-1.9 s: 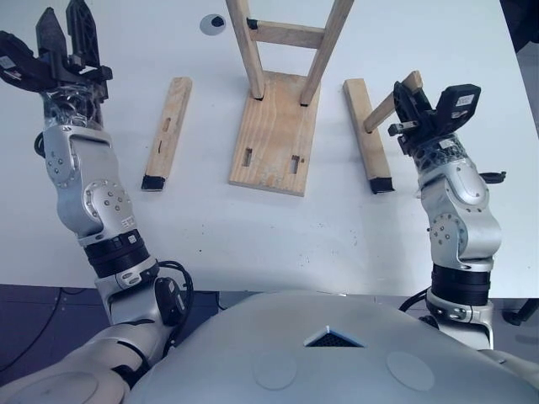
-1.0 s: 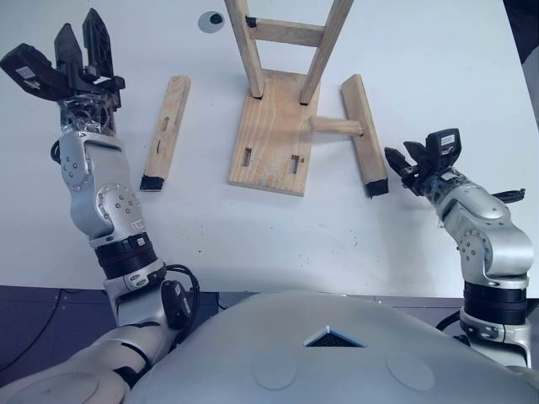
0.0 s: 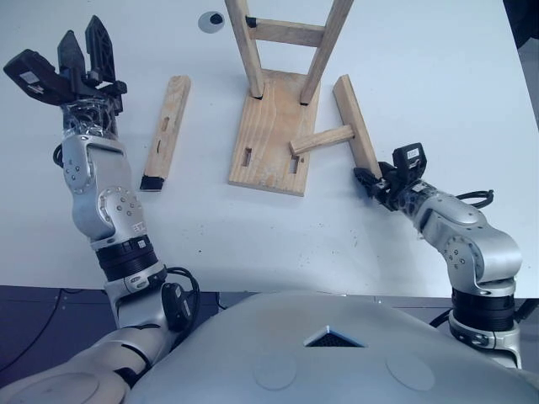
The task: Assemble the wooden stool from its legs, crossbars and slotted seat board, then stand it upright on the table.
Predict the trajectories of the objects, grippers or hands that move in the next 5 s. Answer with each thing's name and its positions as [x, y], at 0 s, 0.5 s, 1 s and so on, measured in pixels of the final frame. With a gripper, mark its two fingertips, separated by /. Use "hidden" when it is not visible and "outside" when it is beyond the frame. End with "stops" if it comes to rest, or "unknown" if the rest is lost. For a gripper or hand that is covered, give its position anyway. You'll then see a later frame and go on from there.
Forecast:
wooden leg with crossbar: [351, 132] [253, 127] [227, 104] [428, 28] [379, 40] [330, 52] [309, 49] [288, 46] [268, 48] [251, 70] [234, 92]
left gripper: [70, 29]/[93, 14] [143, 34]/[164, 30] [215, 43]/[233, 49] [275, 63]/[285, 73] [292, 51]/[304, 55] [310, 40]/[323, 38] [291, 27]/[305, 26] [272, 13]/[286, 13] [255, 9]/[270, 12] [245, 43]/[258, 58] [235, 77]/[246, 103]
right gripper: [354, 169]/[378, 162] [394, 125]/[402, 137] [431, 89]/[423, 113] [440, 90]/[420, 100] [410, 108]/[388, 119] [380, 126]/[357, 137] [377, 105]/[353, 125] [374, 84]/[348, 113] [372, 70]/[345, 105] [371, 81]/[348, 112] [370, 93]/[351, 119]

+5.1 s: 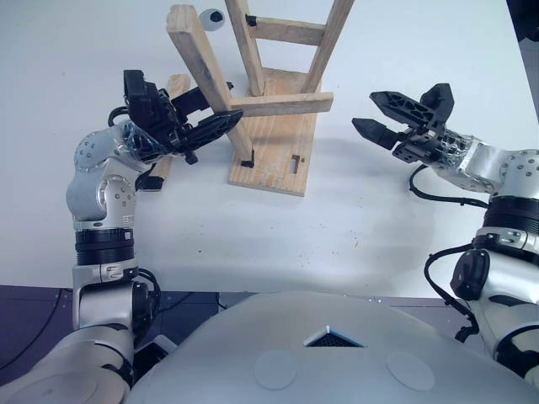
wooden leg with crossbar: [231, 97] [229, 100] [223, 103] [221, 105] [223, 116] [226, 118] [230, 123] [233, 127] stops
slotted wooden leg: [166, 132] [166, 132] [166, 132] [166, 132] [166, 132] [166, 132] [166, 132] [166, 132] [167, 132] [181, 123] [207, 76]
left gripper: [232, 84]/[243, 112] [232, 88]/[243, 116] [229, 94]/[236, 124] [229, 98]/[234, 128] [231, 108]/[236, 137] [224, 110]/[233, 137] [183, 120]/[203, 138] [149, 130]/[178, 140] [146, 146]/[173, 151] [163, 143]/[184, 148] [202, 83]/[219, 87]
right gripper: [370, 95]/[352, 120] [362, 102]/[346, 125] [354, 106]/[341, 128] [368, 91]/[355, 113] [411, 43]/[395, 68] [408, 46]/[391, 69] [404, 67]/[390, 89] [400, 84]/[388, 105] [396, 87]/[386, 108] [394, 93]/[385, 114] outside

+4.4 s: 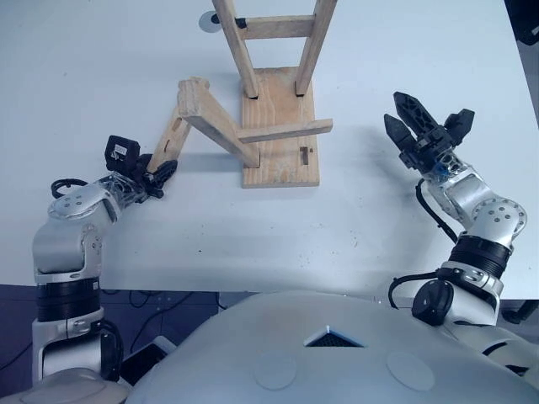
slotted wooden leg: [175, 132] [202, 85] [229, 38] [245, 10] [279, 14] [353, 44] [380, 69] [373, 94] [368, 106] [360, 106] [345, 102]
left gripper: [155, 155]/[177, 161] [194, 95]/[212, 99] [233, 36]/[247, 37] [255, 0]/[267, 0] [216, 17]/[228, 20] [175, 32]/[184, 34] [165, 36]/[172, 37] [166, 41]/[172, 42] [169, 52]/[175, 52] [173, 60]/[179, 60] [169, 53]/[187, 53]
right gripper: [394, 93]/[385, 114] outside outside outside [317, 0]/[327, 0] [348, 36]/[358, 30] [357, 71]/[364, 59] [345, 103]/[352, 87] [338, 130]/[340, 104] [329, 136]/[330, 107] [316, 136]/[316, 107]

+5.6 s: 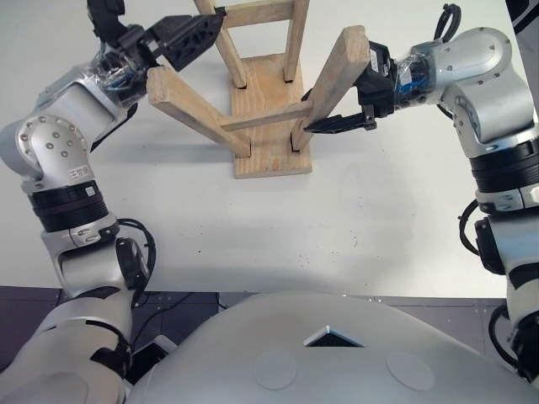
slotted wooden seat board with two legs: [269, 112] [279, 112] [269, 111] [264, 111] [264, 111] [260, 110] [254, 111] [255, 111] [235, 132] [235, 140] [237, 141]
wooden leg with crossbar: [213, 115] [231, 106] [212, 102] [205, 101] [206, 101] [200, 102] [189, 102] [190, 99] [216, 143] [255, 149] [261, 148]
slotted wooden leg: [328, 91] [345, 97] [325, 96] [316, 96] [314, 95] [305, 94] [296, 99] [297, 99] [300, 76] [308, 63] [309, 62]
left gripper: [199, 16]/[224, 16] outside [294, 82]/[291, 116] [286, 102]/[285, 133] [277, 108]/[280, 138] [272, 108]/[275, 136] [298, 91]/[296, 128] outside [252, 105]/[255, 125] [246, 74]/[273, 86] outside
right gripper: [303, 129]/[302, 99] [319, 132]/[323, 104] [298, 134]/[304, 106] [291, 134]/[297, 108] [291, 135]/[297, 107] [286, 135]/[292, 106] [276, 143]/[284, 114] [290, 162]/[296, 132] [300, 122]/[315, 93] [318, 94]/[341, 68] [327, 98]/[352, 75]

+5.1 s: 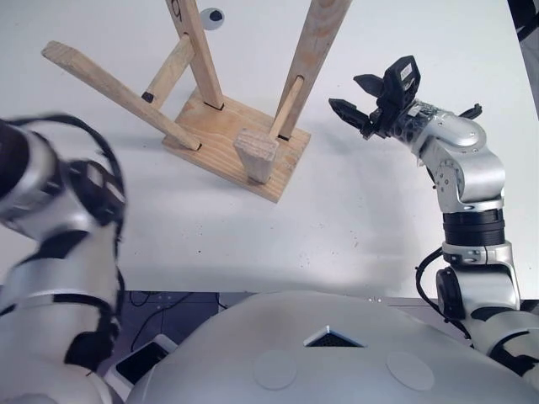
slotted wooden seat board with two legs: [237, 141] [239, 142] [252, 144] [272, 138] [271, 141] [266, 171] [256, 177] [251, 168] [251, 168] [250, 168] [255, 161]
wooden leg with crossbar: [261, 148] [270, 147] [309, 141] [347, 125] [347, 125] [337, 101] [322, 76] [315, 71] [314, 71] [312, 71] [318, 64]
slotted wooden leg: [308, 62] [312, 61] [325, 55] [334, 44] [332, 46] [318, 83] [305, 118] [302, 125] [302, 125] [301, 125] [304, 128]
left gripper: outside outside [174, 116]/[186, 148] [177, 127]/[204, 153] [197, 138]/[216, 156] [191, 134]/[203, 142] [184, 113]/[194, 114] [169, 125]/[174, 133] [162, 152]/[167, 177] [176, 164]/[191, 194] [180, 169]/[194, 189]
right gripper: [328, 100]/[354, 77] [311, 155]/[329, 130] [319, 164]/[337, 138] [347, 150]/[366, 125] [328, 157]/[343, 138] [328, 162]/[337, 154] [338, 143]/[342, 145] [345, 160]/[350, 151] [339, 192]/[345, 166] [322, 191]/[328, 166] [334, 178]/[338, 161]

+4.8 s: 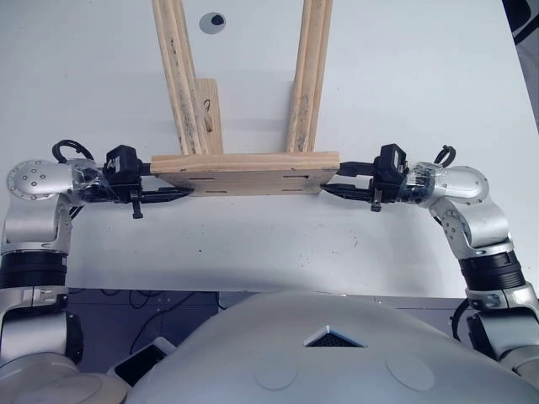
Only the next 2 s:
slotted wooden seat board with two legs: [248, 168] [265, 150] [284, 99] [303, 48] [318, 7]
wooden leg with crossbar: [310, 71] [329, 55] [344, 61] [359, 67] [371, 72]
slotted wooden leg: [299, 126] [312, 130] [322, 92] [333, 54] [341, 24]
left gripper: [179, 169]/[195, 190] [180, 168]/[194, 187] [152, 108]/[172, 120] [124, 48]/[150, 53] [101, 0]/[132, 0]
right gripper: [320, 186]/[325, 168] [354, 167]/[358, 149] [383, 113]/[391, 101] [413, 59]/[424, 53] [437, 16]/[451, 15]

